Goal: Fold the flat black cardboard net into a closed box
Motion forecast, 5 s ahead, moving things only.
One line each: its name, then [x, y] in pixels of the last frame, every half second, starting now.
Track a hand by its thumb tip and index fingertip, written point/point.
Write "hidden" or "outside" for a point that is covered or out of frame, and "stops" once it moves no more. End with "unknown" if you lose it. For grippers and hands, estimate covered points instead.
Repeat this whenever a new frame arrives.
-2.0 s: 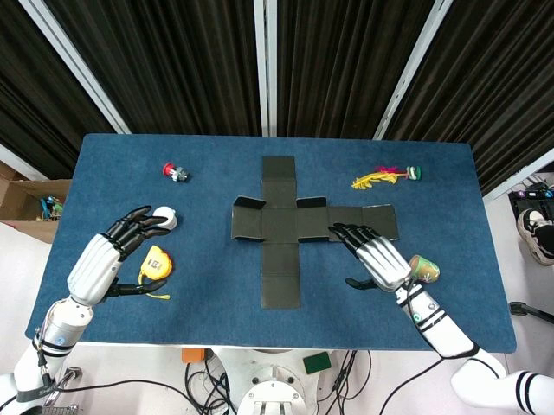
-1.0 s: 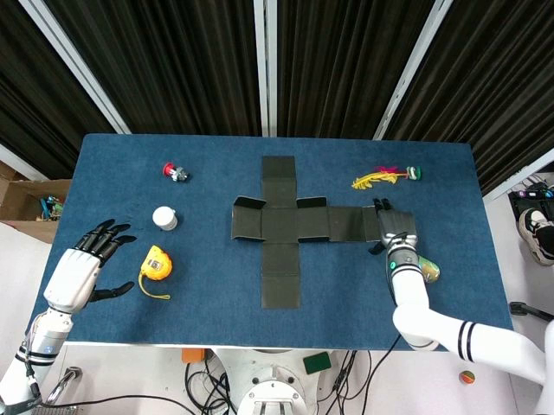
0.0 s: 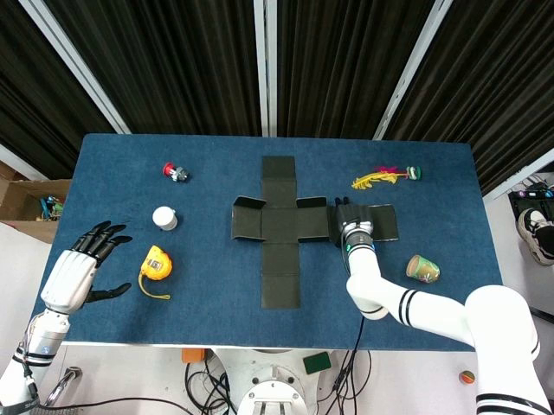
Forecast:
black cardboard box: [299, 227] [299, 227] [298, 230] [294, 233] [291, 233] [289, 234] [290, 244] [282, 245] [277, 245] [271, 245] [266, 247]
left robot hand: [132, 284]/[132, 238] [132, 284]/[132, 237] [141, 277]/[144, 232] [168, 261]/[176, 216] [204, 246]/[213, 195] [228, 247]/[237, 191] [247, 257]/[251, 201] [251, 267]/[256, 213] [254, 277]/[257, 225] [256, 285]/[251, 236] [255, 286]/[245, 243]
right robot hand: [338, 243]/[337, 198] [336, 242]/[335, 200] [336, 243]/[332, 201] [334, 245]/[328, 201] [332, 245]/[325, 201] [329, 245]/[319, 200] [313, 243]/[298, 202] [297, 247]/[277, 209] [280, 252]/[260, 216] [273, 257]/[250, 223] [270, 260]/[241, 227]

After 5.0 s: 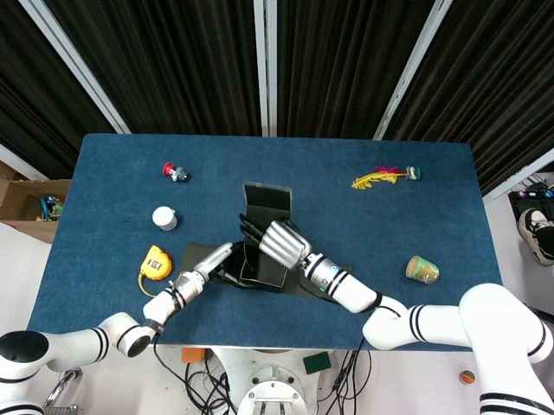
black cardboard box: [266, 247] [258, 239] [234, 213] [216, 195] [247, 201] [236, 212] [238, 215] [244, 222] [255, 236] stops
left robot hand: [255, 286]/[245, 243] [248, 280]/[238, 238] [229, 253]/[209, 218] [206, 228]/[183, 204] [235, 240]/[214, 208] [241, 255]/[222, 218] [241, 260]/[225, 220] [242, 267]/[230, 226] [247, 281]/[244, 238] [249, 284]/[246, 241] [251, 283]/[247, 242]
right robot hand: [270, 260]/[241, 227] [282, 242]/[257, 214] [313, 237]/[288, 196] [393, 227]/[396, 182] [313, 243]/[317, 214] [285, 239]/[267, 208] [278, 245]/[258, 224] [278, 250]/[262, 237] [286, 265]/[272, 251] [284, 273]/[270, 262] [284, 274]/[270, 265]

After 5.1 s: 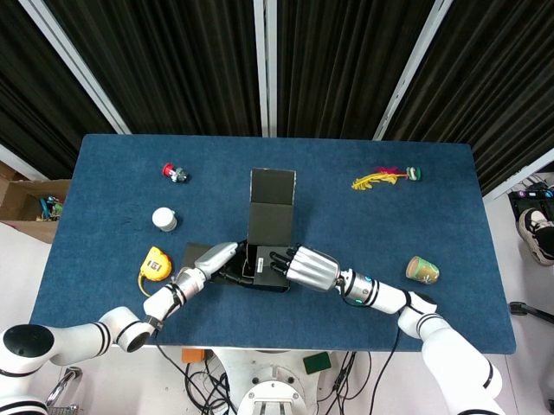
left robot hand: [252, 283]/[247, 242] [249, 281]/[247, 242] [245, 279]/[247, 243] [251, 275]/[242, 242] [255, 272]/[241, 241] [256, 269]/[243, 238] [256, 266]/[245, 237] [255, 266]/[244, 233] [252, 268]/[249, 223] [233, 265]/[226, 213] [214, 265]/[205, 211]
right robot hand: [284, 274]/[270, 265] [282, 278]/[266, 267] [280, 285]/[259, 271] [280, 287]/[267, 274] [277, 287]/[264, 276] [277, 285]/[267, 273] [279, 285]/[270, 273] [286, 279]/[273, 262] [310, 274]/[281, 243] [318, 290]/[315, 239] [285, 289]/[298, 237]

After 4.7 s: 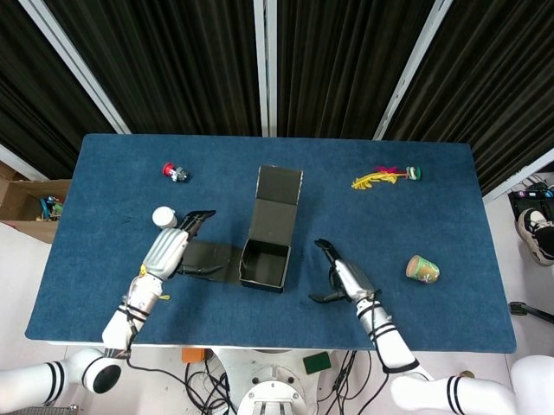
black cardboard box: [257, 237] [253, 230] [248, 223] [245, 215] [246, 198] [255, 187] [273, 200] [279, 210] [277, 214] [275, 216] [275, 219]
left robot hand: [225, 265]/[216, 212] [207, 265]/[198, 210] [206, 266]/[197, 211] [204, 267]/[195, 214] [202, 281]/[198, 240] [205, 283]/[201, 257] [218, 257]/[215, 228] [239, 259]/[252, 228] [248, 264]/[265, 232] [252, 268]/[270, 236] [257, 271]/[274, 242]
right robot hand: [309, 296]/[314, 241] [269, 285]/[287, 233] [272, 273]/[287, 222] [271, 262]/[284, 214] [266, 247]/[284, 203] [276, 240]/[298, 196] [291, 257]/[310, 211] [289, 267]/[305, 221] [288, 269]/[300, 223] [292, 271]/[299, 223] [296, 274]/[300, 225]

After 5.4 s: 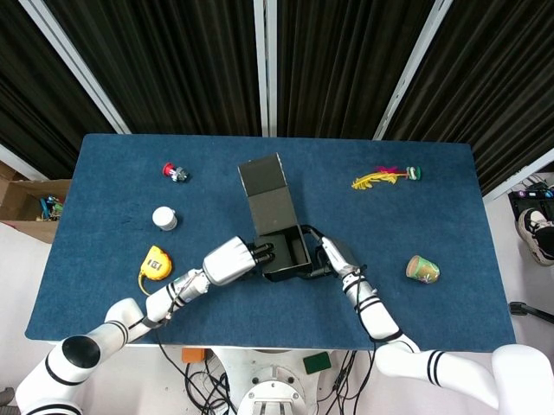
black cardboard box: [275, 220] [277, 221] [275, 221] [261, 222] [259, 221] [265, 220] [266, 220] [265, 220] [262, 220] [262, 220] [264, 214]
left robot hand: [258, 271]/[274, 246] [265, 271]/[274, 254] [264, 272]/[274, 256] [258, 266]/[265, 248] [234, 264]/[244, 243] [210, 272]/[218, 234] [217, 282]/[215, 227] [242, 281]/[236, 230] [260, 280]/[247, 232] [265, 283]/[249, 237] [265, 273]/[249, 229]
right robot hand: [298, 275]/[300, 227] [299, 276]/[303, 227] [299, 276]/[301, 227] [298, 266]/[302, 222] [296, 276]/[298, 233] [302, 288]/[302, 242] [328, 275]/[333, 223] [353, 261]/[366, 206] [364, 259]/[379, 206] [366, 260]/[381, 208] [357, 265]/[369, 217]

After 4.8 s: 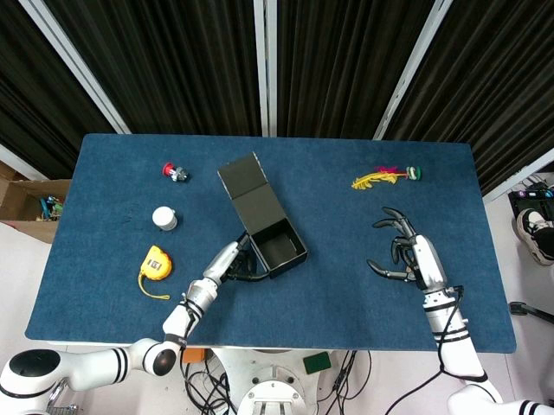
black cardboard box: [262, 216] [266, 212] [266, 212] [269, 212] [266, 212] [278, 219] [285, 248] [270, 255] [269, 252] [271, 248] [274, 233]
left robot hand: [268, 274]/[249, 233] [261, 271]/[248, 223] [264, 274]/[249, 227] [267, 272]/[250, 226] [258, 270]/[246, 224] [261, 277]/[254, 225] [264, 277]/[266, 226] [247, 266]/[259, 217] [239, 265]/[241, 213] [214, 266]/[209, 215] [196, 264]/[188, 210]
right robot hand: [367, 260]/[383, 208] [343, 272]/[349, 229] [310, 274]/[313, 232] [297, 278]/[299, 237] [311, 275]/[313, 230] [320, 228]/[330, 185] [271, 215]/[279, 170] [271, 250]/[257, 202] [267, 255]/[255, 207] [271, 262]/[259, 218] [275, 254]/[264, 229]

